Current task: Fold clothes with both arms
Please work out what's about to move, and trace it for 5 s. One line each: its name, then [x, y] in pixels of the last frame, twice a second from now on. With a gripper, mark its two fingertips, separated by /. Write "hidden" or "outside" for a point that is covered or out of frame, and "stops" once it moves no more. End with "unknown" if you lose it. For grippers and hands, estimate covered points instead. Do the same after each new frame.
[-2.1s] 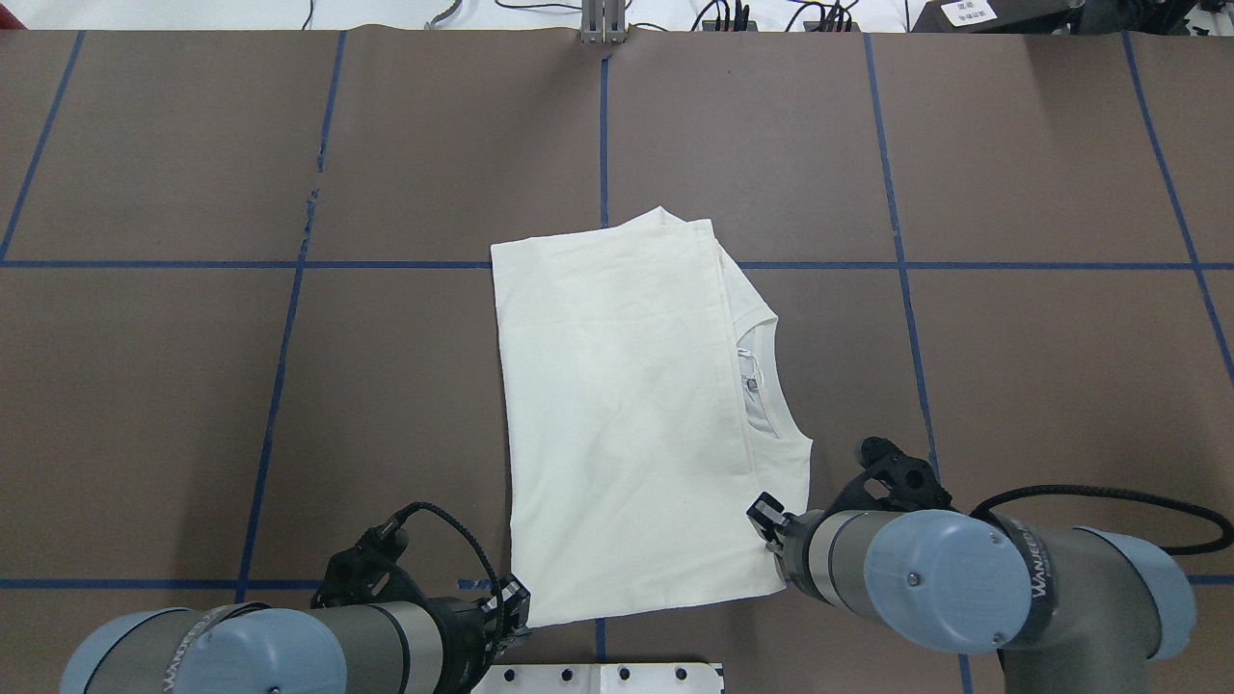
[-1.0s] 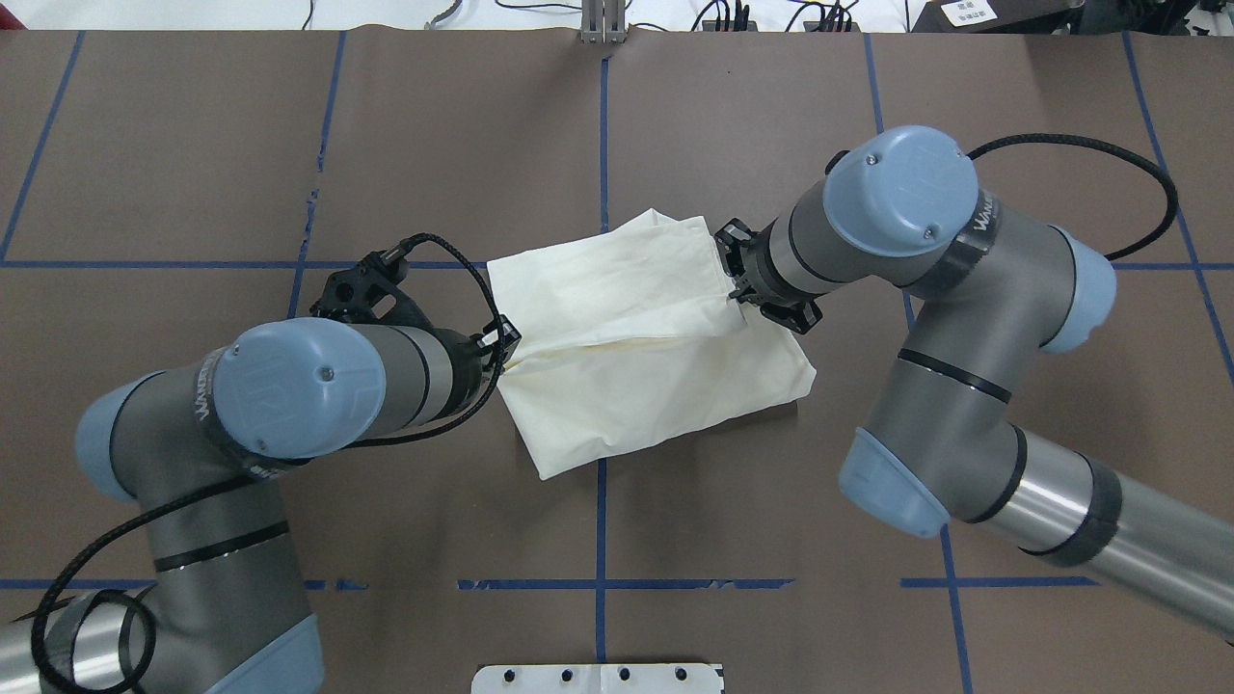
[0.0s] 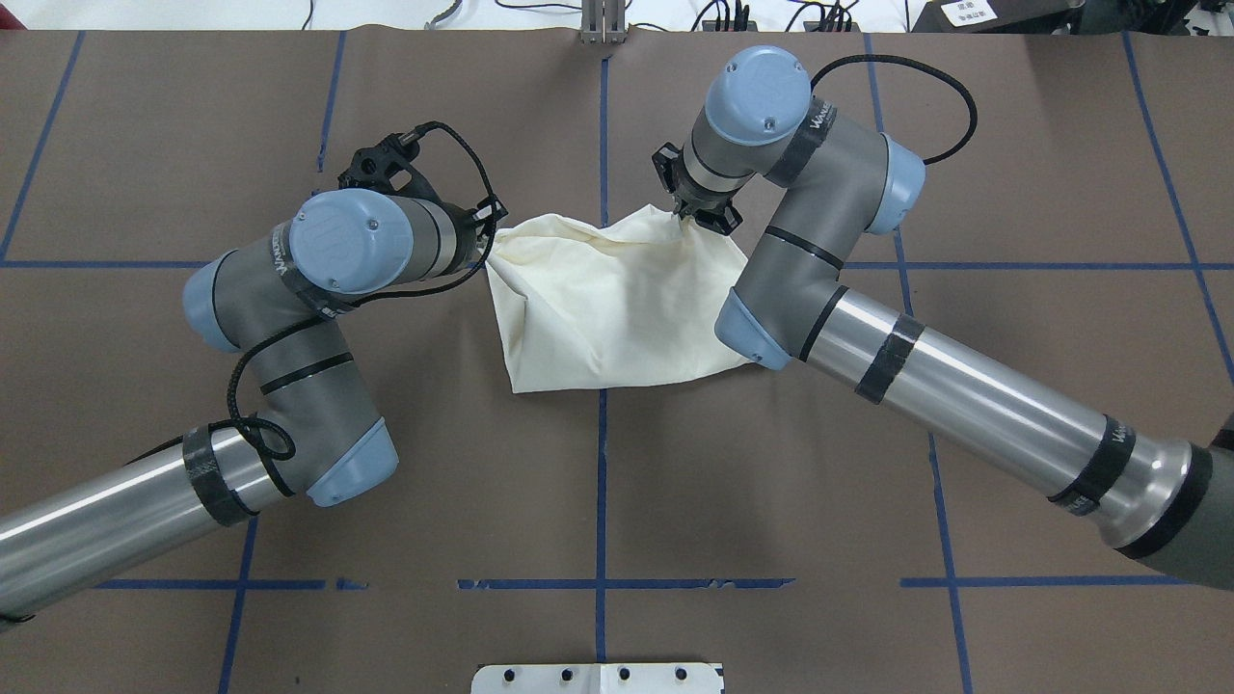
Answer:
robot's left gripper: [483, 237]/[484, 237] [484, 231]/[486, 229] [481, 304]/[485, 301] [514, 361]/[514, 361] [517, 360]/[532, 352] [534, 337]/[534, 337] [541, 337]/[541, 337] [520, 329]/[520, 329] [528, 322]/[529, 321] [542, 335]/[543, 335] [560, 383]/[561, 383]
robot's right gripper: [682, 212]/[684, 214] [680, 210]/[681, 211] [680, 207]/[681, 208] [679, 202]/[680, 204] [676, 199]/[677, 201] [676, 200]/[677, 201] [673, 197]/[674, 199] stops

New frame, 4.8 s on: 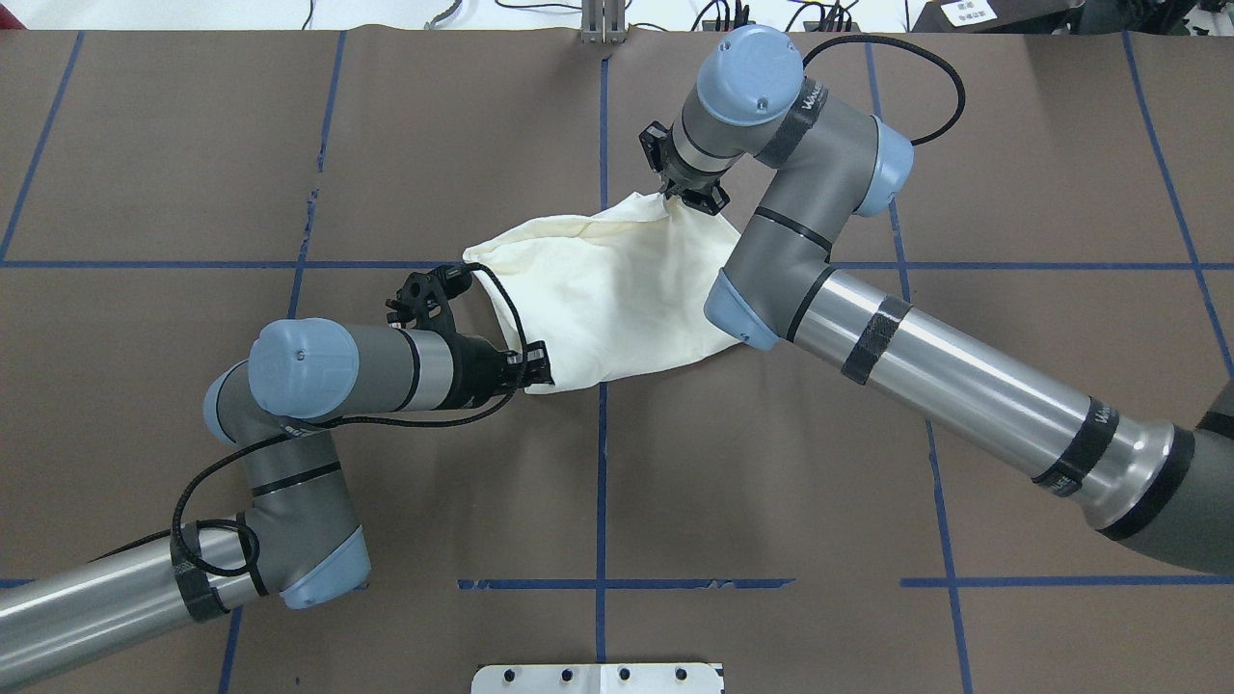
white t-shirt: [617, 295] [619, 295] [619, 295] [619, 295] [620, 295] [622, 296] [625, 297] [636, 292] [649, 286] stops
robot's left gripper: [556, 370]/[556, 370] [559, 403]/[559, 403] [549, 390]/[549, 390] [521, 324]/[524, 322] [508, 327]/[528, 314] [509, 334]/[528, 318] [527, 332]/[528, 331] [534, 330]/[535, 329] [534, 322]/[543, 315] [537, 292]/[550, 281] [587, 311]/[587, 311]
robot's right gripper: [668, 192]/[669, 193] [670, 193]/[672, 194] [672, 194]/[673, 195] [672, 194]/[673, 195] [672, 194]/[673, 195] [673, 194]/[675, 196] [680, 199]/[681, 201] [691, 196]/[693, 198] [698, 179]/[707, 189] [661, 155]/[708, 200] [665, 159]/[706, 198]

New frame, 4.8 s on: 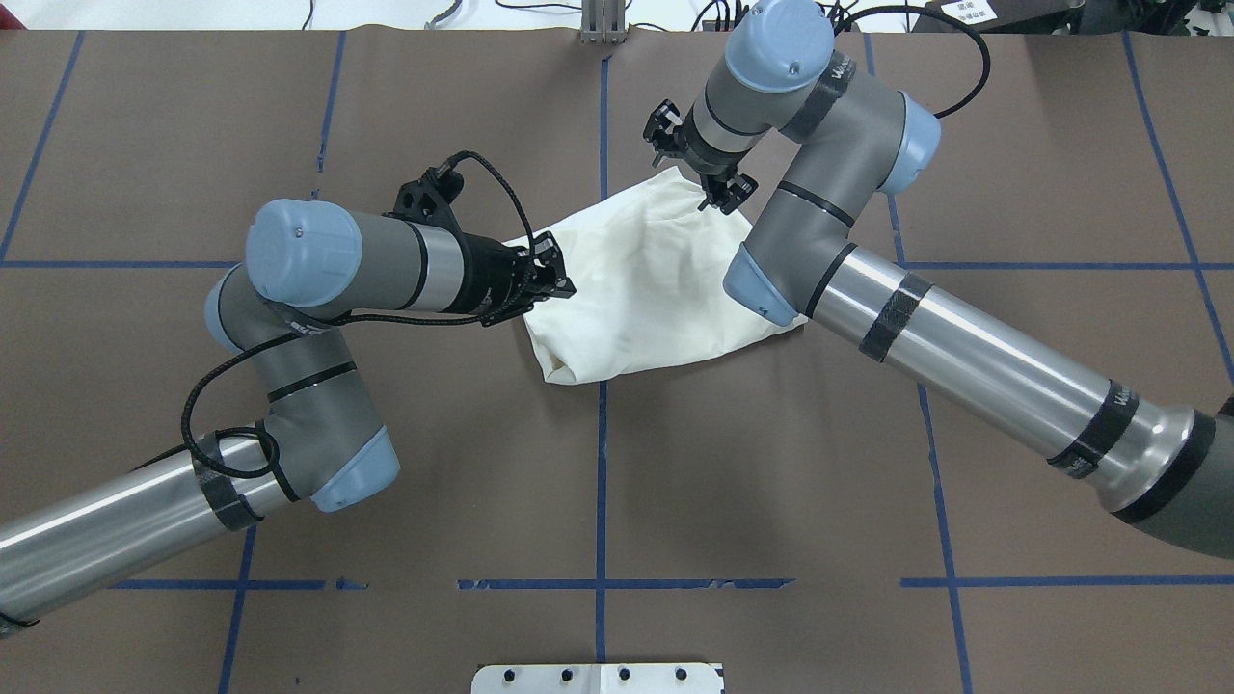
robot's left gripper: [570, 290]/[571, 288] [594, 339]/[594, 339] [595, 366]/[595, 365] [566, 388]/[566, 388] [499, 400]/[499, 400] [319, 345]/[319, 345] [79, 285]/[101, 291] outside outside outside outside
robot's right gripper: [660, 164]/[703, 204] [678, 150]/[721, 191] [691, 138]/[735, 180] [699, 136]/[744, 178] [766, 133]/[815, 177] [918, 174]/[980, 207] [1084, 271]/[1152, 274] [1176, 323]/outside [1215, 296]/outside outside outside

